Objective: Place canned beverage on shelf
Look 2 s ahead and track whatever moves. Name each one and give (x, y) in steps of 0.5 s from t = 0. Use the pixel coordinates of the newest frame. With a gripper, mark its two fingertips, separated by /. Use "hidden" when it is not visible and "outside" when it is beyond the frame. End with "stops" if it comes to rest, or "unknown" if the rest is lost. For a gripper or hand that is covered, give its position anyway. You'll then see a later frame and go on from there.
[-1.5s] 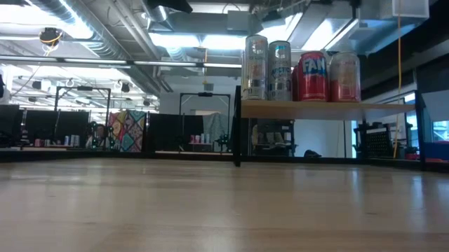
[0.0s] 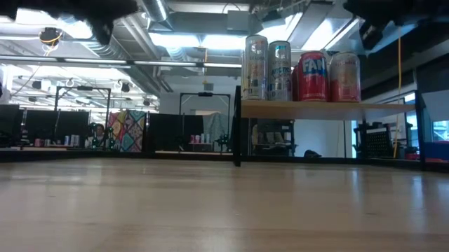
robot's left gripper: (140, 3)/outside (119, 32)/(117, 29) (112, 56)/(110, 53) stops
robot's right gripper: outside (353, 23)/(352, 26) (353, 67)/(352, 69) stops

